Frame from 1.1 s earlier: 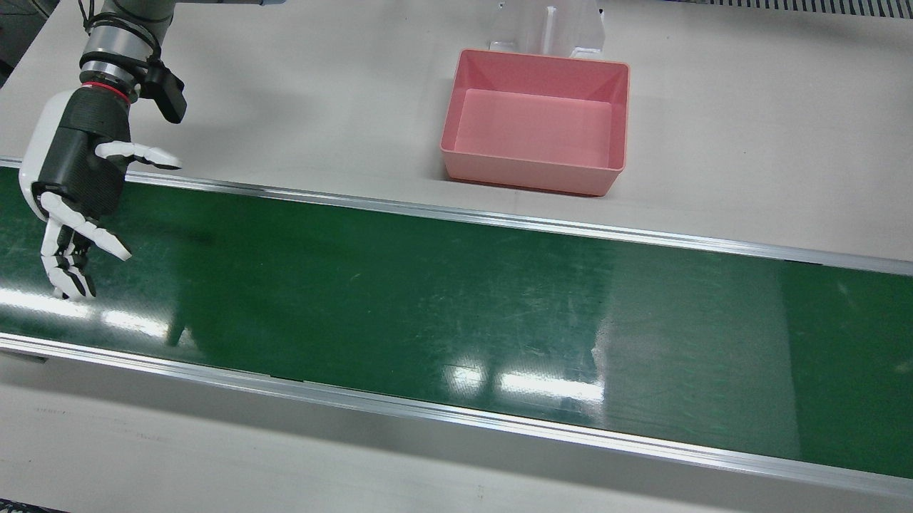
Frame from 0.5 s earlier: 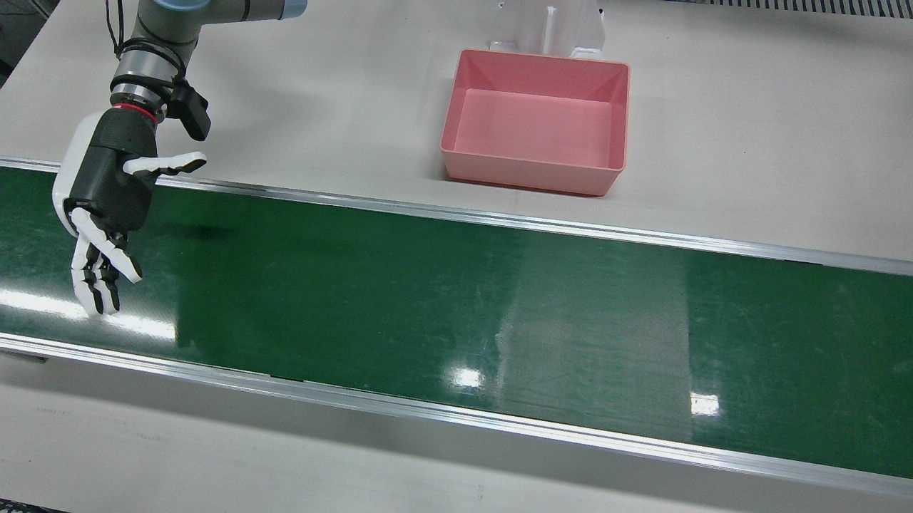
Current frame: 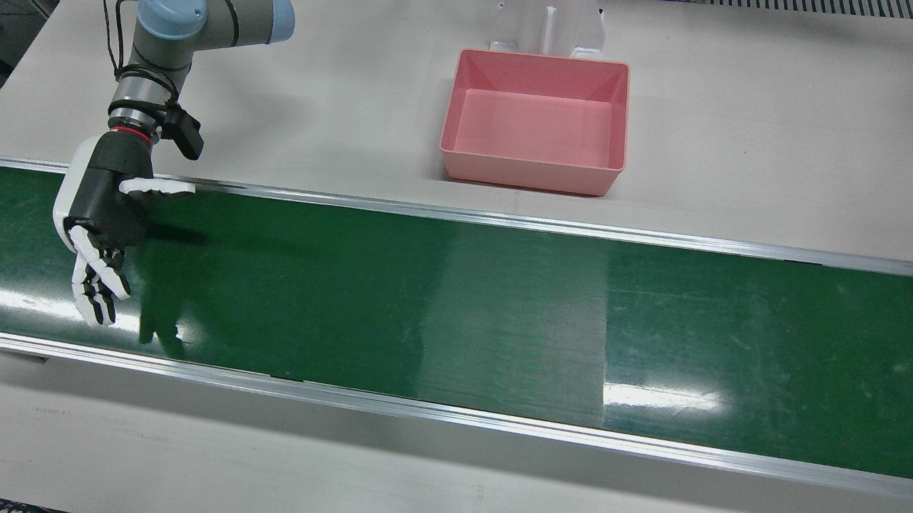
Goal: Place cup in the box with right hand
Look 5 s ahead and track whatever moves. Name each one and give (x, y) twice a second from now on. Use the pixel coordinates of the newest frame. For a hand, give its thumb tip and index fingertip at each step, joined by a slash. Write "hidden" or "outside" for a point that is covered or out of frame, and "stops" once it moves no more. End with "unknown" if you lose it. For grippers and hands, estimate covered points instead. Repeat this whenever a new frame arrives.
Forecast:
light blue plastic cup: hidden hidden hidden (793, 331) (733, 322) (622, 306) (510, 290) (423, 279) (344, 269) (261, 258) (194, 249)
five-fingered robot hand: (194, 190)/(127, 296) (195, 190)/(137, 289) (193, 191)/(133, 292) (189, 194)/(125, 298) (191, 195)/(127, 300) (199, 196)/(138, 299) (206, 196)/(148, 298) (210, 203)/(154, 299) (212, 203)/(156, 298) (214, 199)/(158, 295) (199, 206)/(141, 294)

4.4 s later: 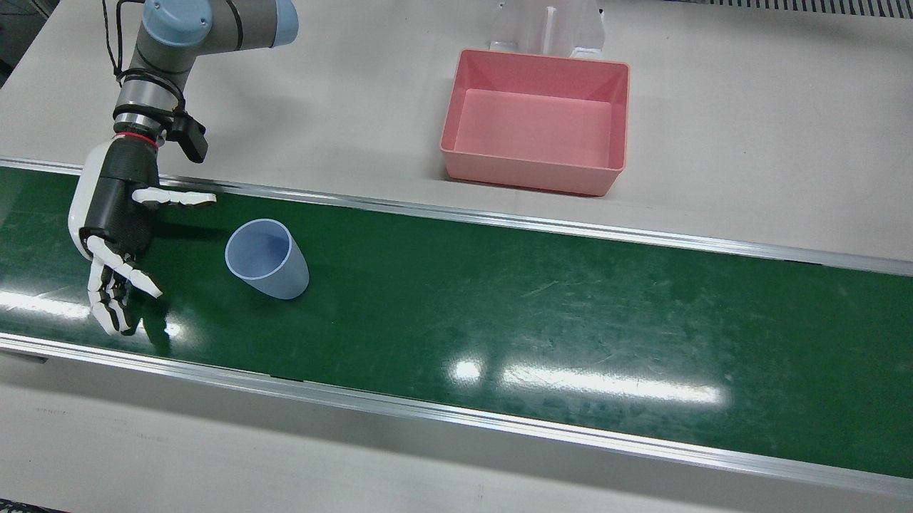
light blue plastic cup: (268, 259) (201, 250) (135, 241) (151, 181) (191, 105) (252, 56) (359, 65) (466, 75) (504, 83) (496, 91) (487, 99)
five-fingered robot hand: (215, 198)/(160, 295) (201, 205)/(143, 294) (186, 212)/(126, 294) (211, 156)/(163, 228) (247, 82)/(214, 145) (301, 29)/(283, 88) (395, 23)/(389, 90) (488, 17)/(496, 93) (463, 24)/(463, 112) (356, 41)/(336, 142) (248, 58)/(208, 172)

